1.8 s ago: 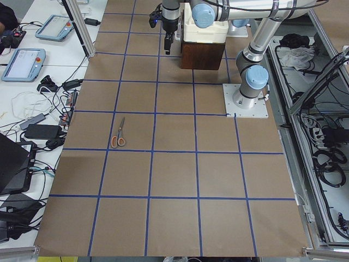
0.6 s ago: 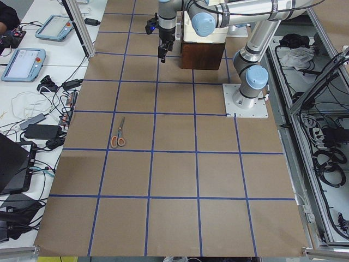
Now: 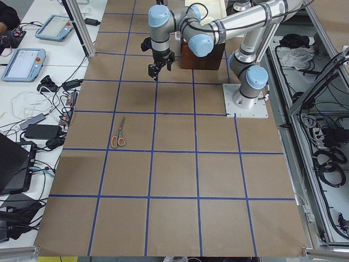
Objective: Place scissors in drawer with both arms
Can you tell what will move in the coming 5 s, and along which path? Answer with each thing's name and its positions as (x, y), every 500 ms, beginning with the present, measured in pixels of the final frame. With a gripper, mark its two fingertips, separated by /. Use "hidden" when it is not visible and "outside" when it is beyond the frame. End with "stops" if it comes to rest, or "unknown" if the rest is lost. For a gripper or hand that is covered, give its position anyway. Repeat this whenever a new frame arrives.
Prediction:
orange-handled scissors: (119, 135) (119, 135) (119, 135) (119, 135) (119, 135) (119, 135) (119, 135) (119, 135) (120, 135) (122, 131) (123, 120)
left gripper: (156, 80)/(170, 70) (144, 95)/(159, 88) (132, 109)/(149, 106) (120, 124)/(138, 124) (116, 128)/(134, 130) (114, 131)/(131, 133) (115, 132)/(131, 133) (115, 133)/(130, 134) (118, 134)/(127, 135) (120, 131)/(125, 131) (121, 119)/(125, 119)

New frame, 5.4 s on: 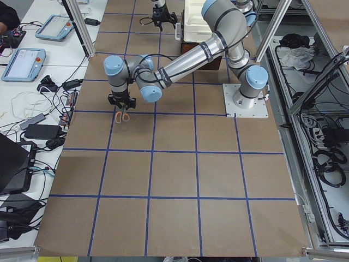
orange-handled scissors: (123, 110) (126, 104) (128, 97) (131, 91) (131, 91) stops
wooden drawer with white handle: (193, 35) (193, 35) (193, 35) (193, 35) (193, 35) (193, 35) (193, 35) (191, 35) (188, 35) (184, 35) (181, 35)
left gripper: (121, 109)/(126, 110) (124, 103)/(128, 103) (126, 96)/(131, 96) (129, 89)/(133, 89) (129, 89)/(134, 89) stops
right gripper: (161, 31)/(175, 29) (163, 32)/(176, 31) (164, 33)/(177, 32) (165, 34)/(178, 33) (165, 35)/(178, 33) (165, 35)/(178, 34) (165, 35)/(178, 34) (163, 35)/(176, 34) (160, 35)/(173, 34) (156, 35)/(169, 34) (153, 35)/(166, 34)

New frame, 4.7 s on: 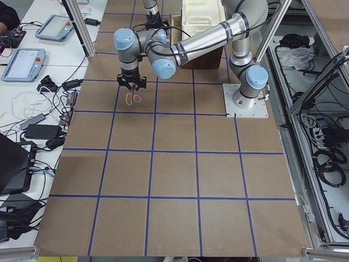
orange-handled scissors: (133, 92) (133, 93) (134, 93) (134, 93) (134, 93) (134, 93) (134, 93) (134, 93) (134, 93) (135, 91) (141, 74)
wooden drawer with white handle: (183, 35) (180, 35) (177, 35) (175, 35) (173, 35) (172, 35) stops
left gripper: (131, 91)/(136, 91) (131, 91)/(136, 91) (131, 91)/(137, 91) (132, 91)/(137, 91) (132, 91)/(137, 91) (132, 91)/(137, 91) (132, 91)/(137, 91) (132, 91)/(137, 91) (132, 91)/(138, 91) (133, 89)/(138, 89) (139, 73)/(144, 73)
right gripper: (154, 35)/(167, 34) (151, 35)/(164, 34) (148, 35)/(161, 34) (145, 35)/(159, 34) (143, 35)/(157, 34) (141, 35)/(156, 34) (140, 35)/(155, 34) (140, 34)/(154, 33) (141, 22)/(156, 23) (142, 12)/(157, 13) outside

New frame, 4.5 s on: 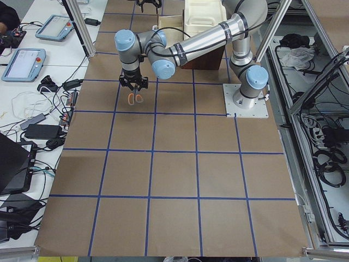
orange-handled scissors: (135, 92) (140, 75) (146, 58) (152, 47) (159, 41) (166, 35) (170, 36) (172, 37) (172, 39) stops
left gripper: (133, 91)/(138, 91) (138, 74)/(143, 74) (144, 58)/(149, 58) (151, 46)/(155, 47) (158, 40)/(162, 41) (165, 34)/(169, 34) (168, 34)/(173, 35) (168, 33)/(175, 34) (163, 28)/(173, 29) (158, 22)/(172, 23) (156, 31)/(166, 28)

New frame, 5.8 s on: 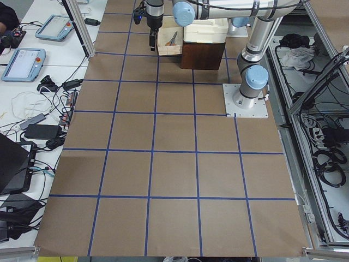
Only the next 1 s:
left gripper: (153, 51)/(154, 39) (158, 51)/(159, 40) (161, 52)/(162, 41)

